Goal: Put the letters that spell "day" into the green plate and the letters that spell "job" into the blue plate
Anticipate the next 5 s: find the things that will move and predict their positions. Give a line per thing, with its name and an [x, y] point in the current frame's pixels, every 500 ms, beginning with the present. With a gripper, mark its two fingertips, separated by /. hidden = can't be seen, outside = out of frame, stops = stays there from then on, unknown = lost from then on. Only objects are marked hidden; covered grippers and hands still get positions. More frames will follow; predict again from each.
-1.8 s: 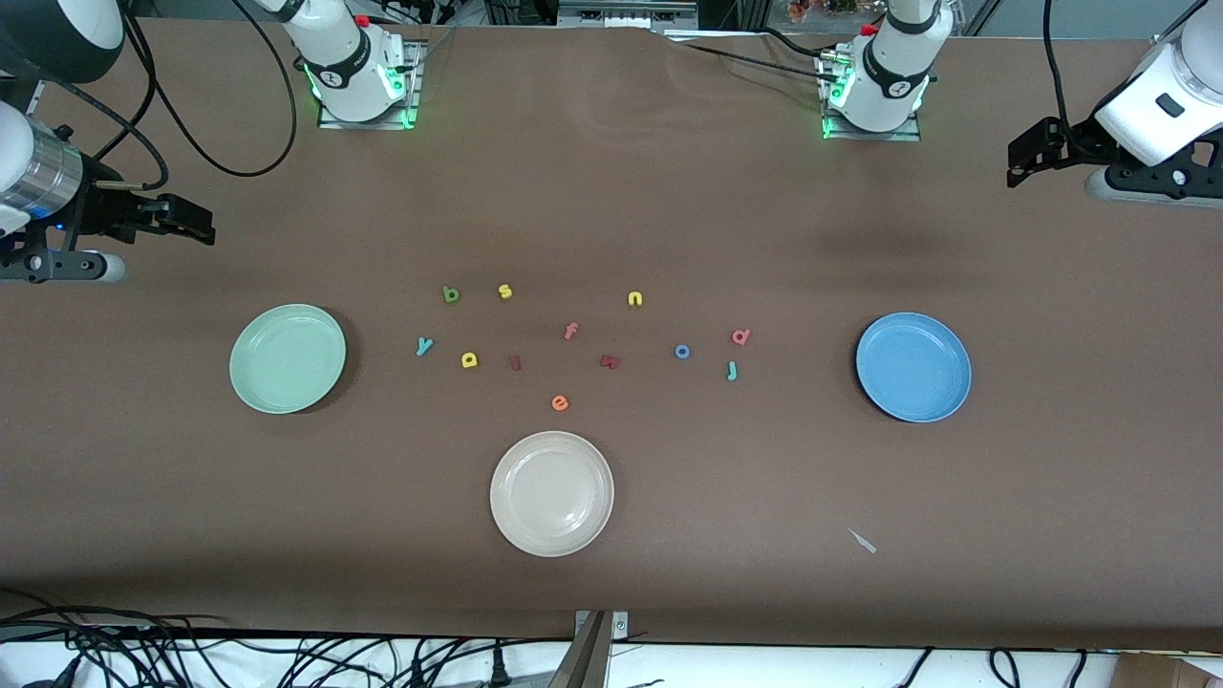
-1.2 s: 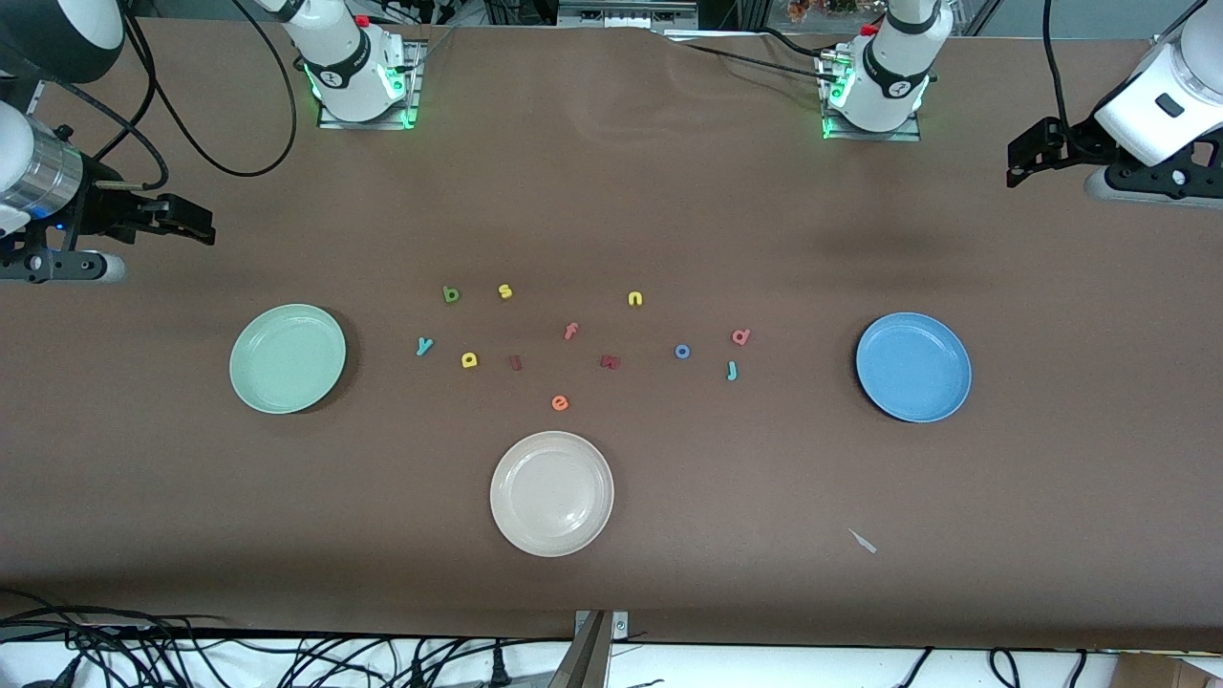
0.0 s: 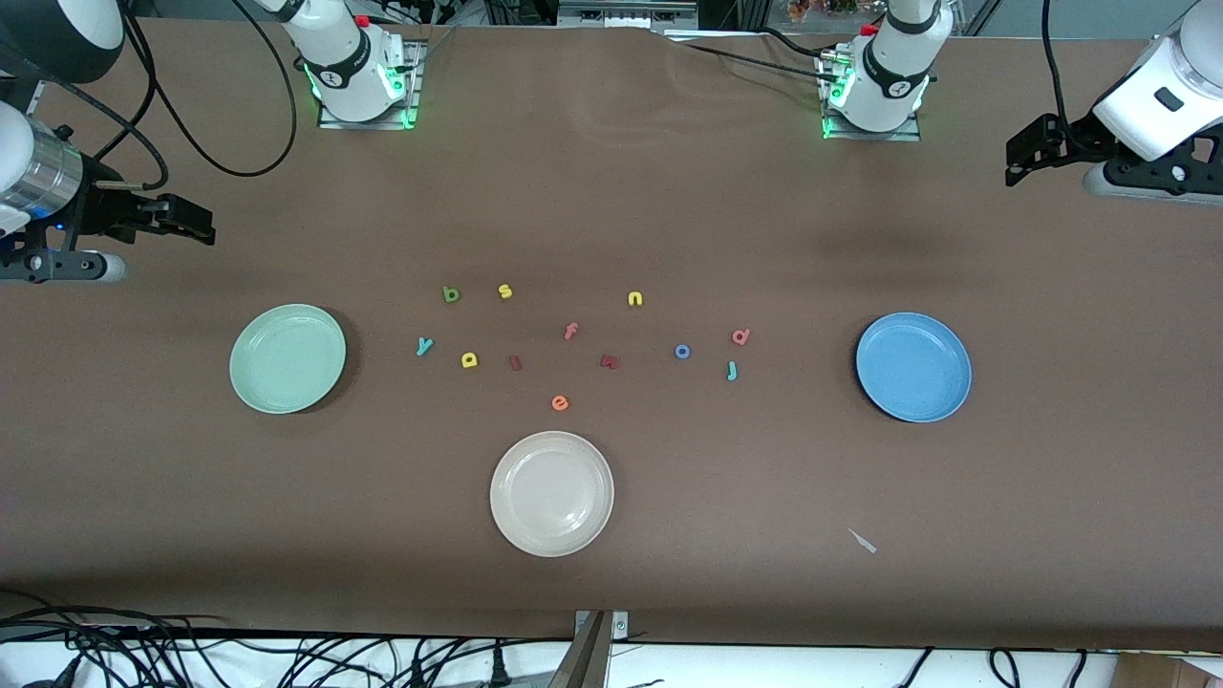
robot's right gripper: [138, 237]/[210, 238] [138, 237]/[210, 238] [141, 236]/[212, 236] [144, 237]/[216, 236] [146, 237]/[217, 237] [146, 245]/[218, 244] [145, 252]/[216, 251] [149, 258]/[220, 257] [165, 265]/[233, 263] [230, 271]/[295, 271] [349, 287]/[406, 287]

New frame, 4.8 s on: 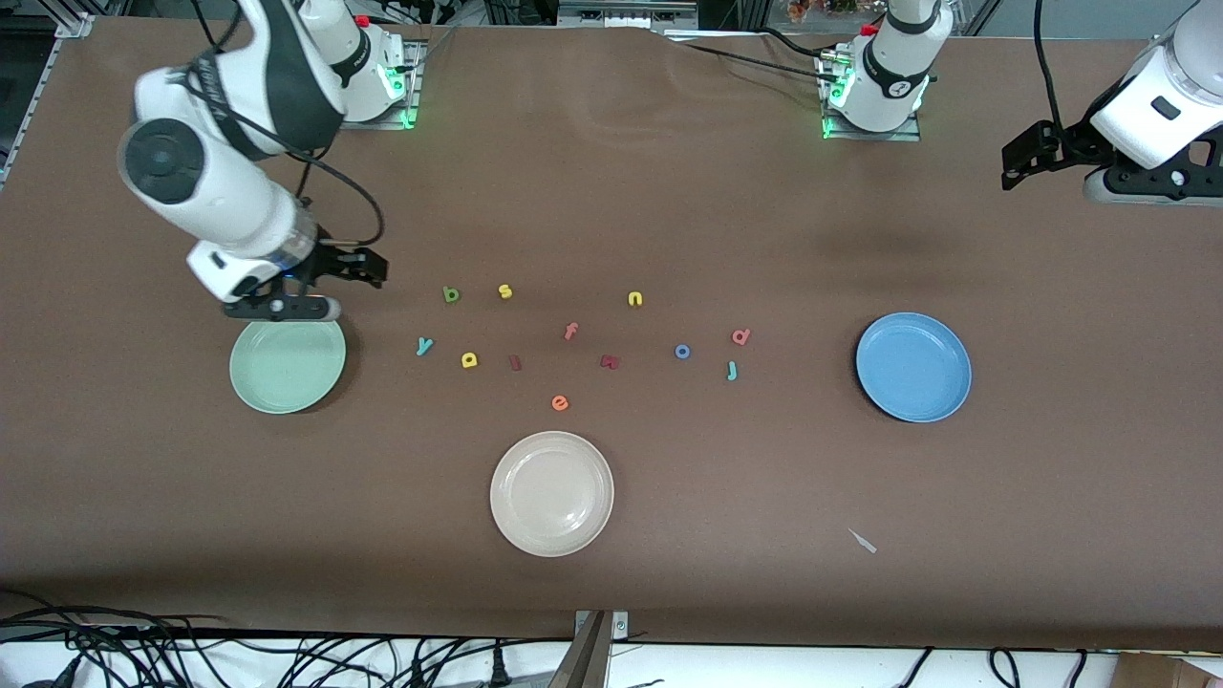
robot's left gripper: [1007, 182]/[1083, 185] [1005, 181]/[1081, 184] [1011, 182]/[1088, 186] [1004, 188]/[1080, 193] [987, 212]/[1059, 217] [932, 280]/[996, 287] [816, 344]/[872, 349] [747, 345]/[799, 348] [728, 328]/[777, 332] [720, 317]/[763, 322] [722, 319]/[760, 324]
robot's right gripper: [318, 282]/[377, 283] [386, 296]/[438, 294] [423, 293]/[471, 286] [420, 297]/[467, 288] [428, 301]/[467, 292] [431, 300]/[466, 293] [437, 299]/[461, 294] [440, 298]/[458, 295] [442, 298]/[456, 295] [441, 301]/[455, 298] [407, 325]/[422, 323]

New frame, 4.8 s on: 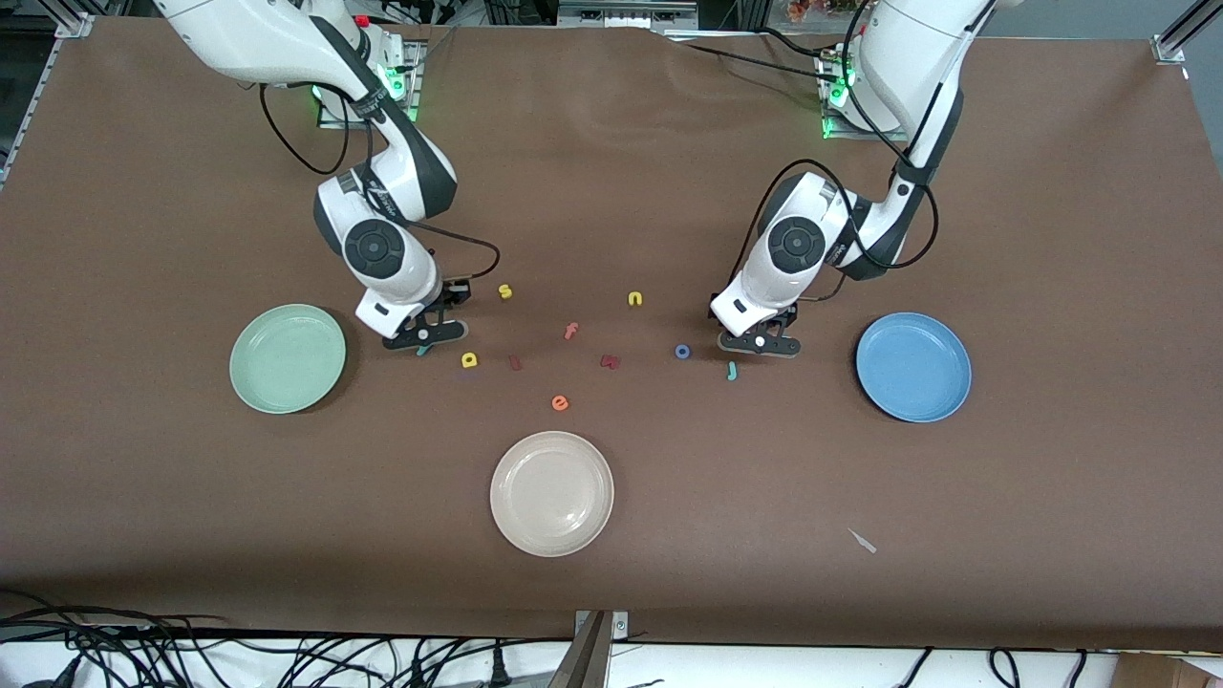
robot's left gripper: [721, 319]/[761, 323] [722, 324]/[756, 328] [731, 331]/[747, 333] [771, 359]/[786, 360] [907, 356]/[922, 359] [876, 348]/[908, 359] [779, 358]/[813, 369] [712, 363]/[743, 372] [712, 366]/[740, 373] [720, 368]/[735, 371] [755, 383]/[762, 385]
robot's right gripper: [432, 307]/[447, 305] [366, 342]/[382, 341] [300, 358]/[315, 356] [290, 356]/[329, 354] [328, 347]/[378, 361] [399, 344]/[442, 363] [406, 343]/[446, 360] [414, 345]/[441, 357] [420, 348]/[434, 354] [423, 350]/[430, 352] [416, 349]/[423, 351]

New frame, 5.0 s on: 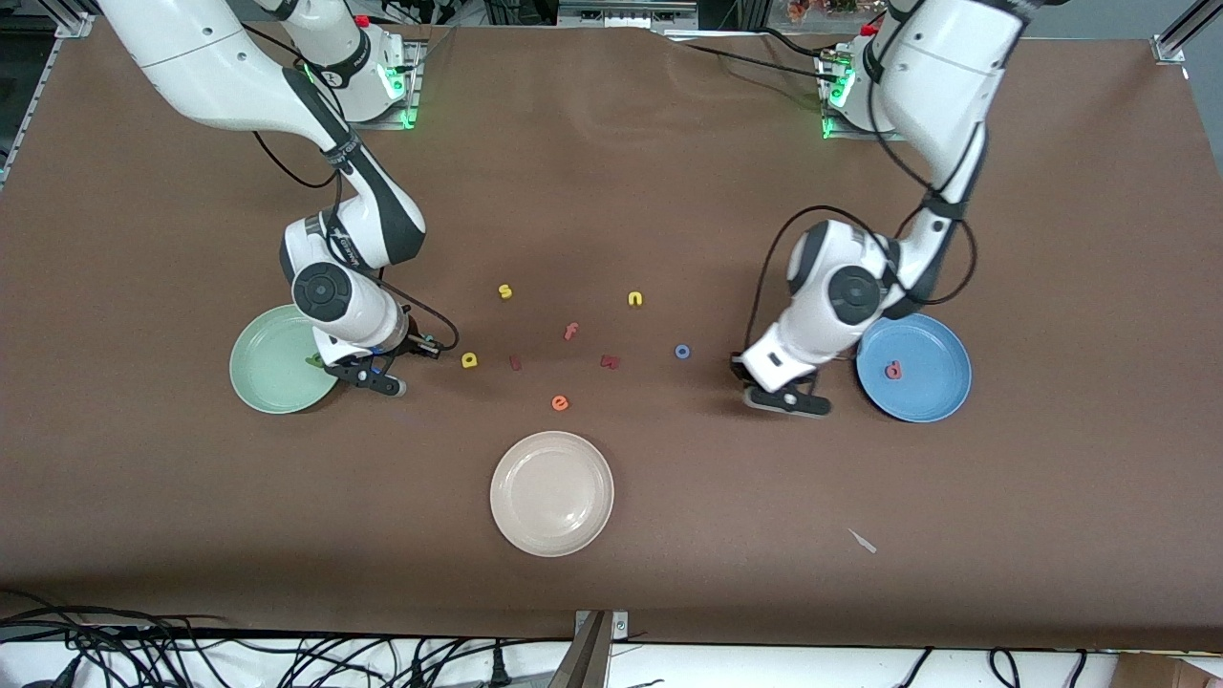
robot's left gripper: [751, 382]/[758, 384] [883, 366]/[890, 368] [890, 340]/[910, 347] [843, 340]/[875, 352] [720, 332]/[751, 344] [672, 334]/[700, 343] [667, 333]/[695, 341] [662, 337]/[691, 344] [671, 353]/[700, 360] stops
robot's right gripper: [417, 349]/[423, 351] [372, 355]/[380, 356] [294, 353]/[302, 352] [285, 358]/[320, 355] [339, 351]/[391, 353] [392, 357]/[444, 357] [432, 359]/[482, 356] [439, 359]/[486, 351] [450, 358]/[485, 350] stops

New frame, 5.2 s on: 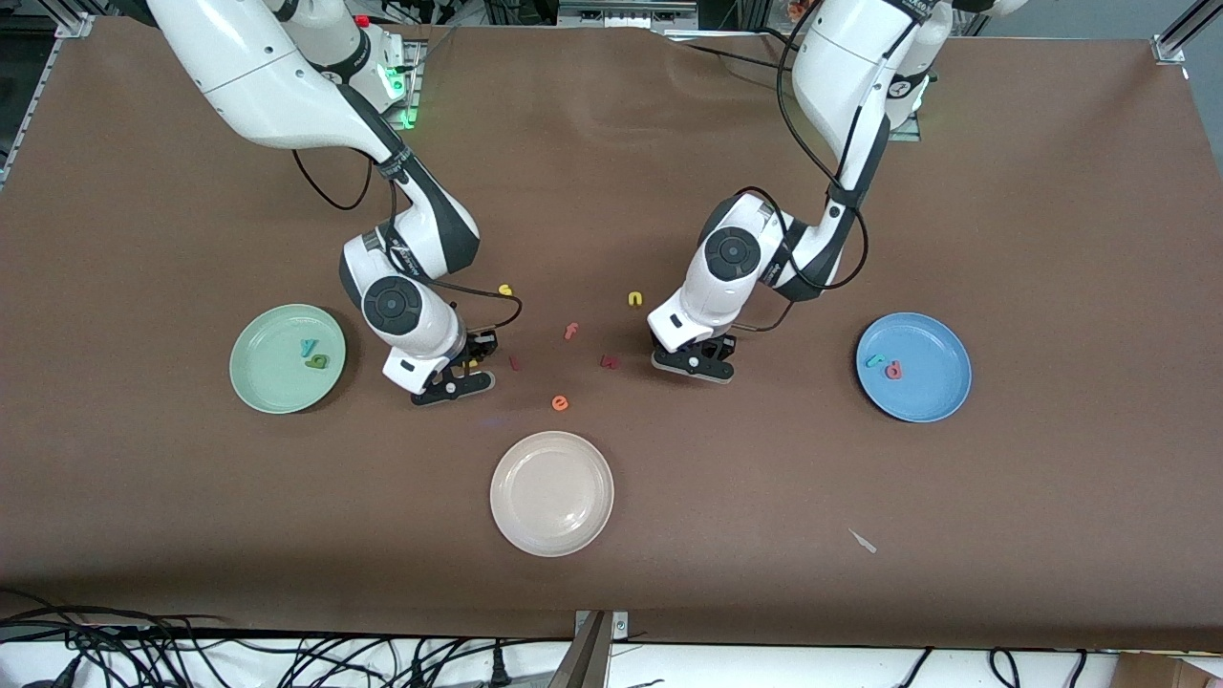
yellow letter a: [468, 359] [468, 361] hidden hidden hidden hidden hidden [279, 378] stops
robot's left gripper: [667, 351]/[696, 358] [668, 351]/[697, 358] [667, 350]/[691, 356] [669, 350]/[686, 354] [753, 386]/[768, 389] [885, 389]/[901, 395] [920, 370]/[935, 375] [924, 363]/[957, 375] [938, 346]/[993, 364] [962, 281]/[1024, 306] [1032, 164]/[1103, 188]
robot's right gripper: [460, 361]/[479, 356] [463, 361]/[477, 357] [446, 366]/[461, 362] [374, 361]/[389, 358] [298, 365]/[313, 360] [289, 361]/[331, 350] [310, 346]/[364, 335] [306, 316]/[364, 305] [264, 282]/[331, 270] [170, 222]/[248, 217] [142, 214]/[218, 212]

